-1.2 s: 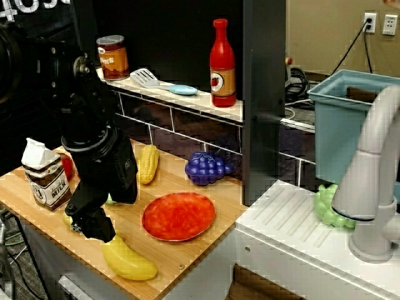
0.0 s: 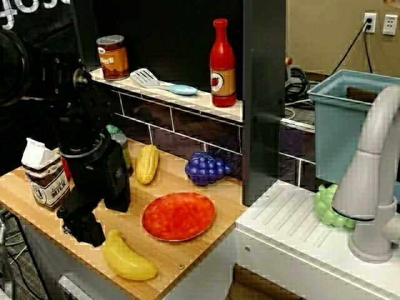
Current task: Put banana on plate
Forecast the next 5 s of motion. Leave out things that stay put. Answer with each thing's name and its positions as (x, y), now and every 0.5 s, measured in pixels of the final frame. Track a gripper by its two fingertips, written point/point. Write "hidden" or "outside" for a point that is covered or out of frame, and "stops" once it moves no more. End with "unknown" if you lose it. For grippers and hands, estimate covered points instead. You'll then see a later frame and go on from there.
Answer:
yellow banana: (127, 261) (127, 261) (127, 261) (127, 261) (127, 261) (127, 261) (129, 259) (131, 257) (127, 251) (129, 233) (146, 213)
black gripper: (99, 244)/(120, 210) (105, 247)/(126, 213) (117, 252)/(137, 217) (118, 257)/(139, 223) (114, 256)/(135, 223) (112, 259)/(132, 226) (113, 268)/(131, 237) (114, 274)/(129, 247) (110, 267)/(125, 241) (113, 249)/(127, 224) (131, 230)/(144, 205)

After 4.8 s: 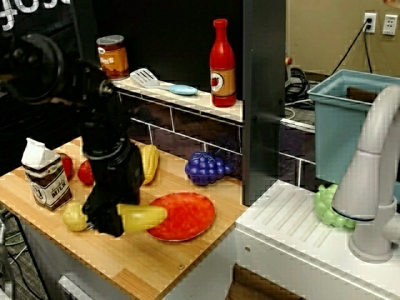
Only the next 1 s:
yellow banana: (134, 217) (164, 207) (176, 195)
black gripper: (118, 234)/(131, 209) (150, 222)/(163, 198) (164, 209)/(176, 186)

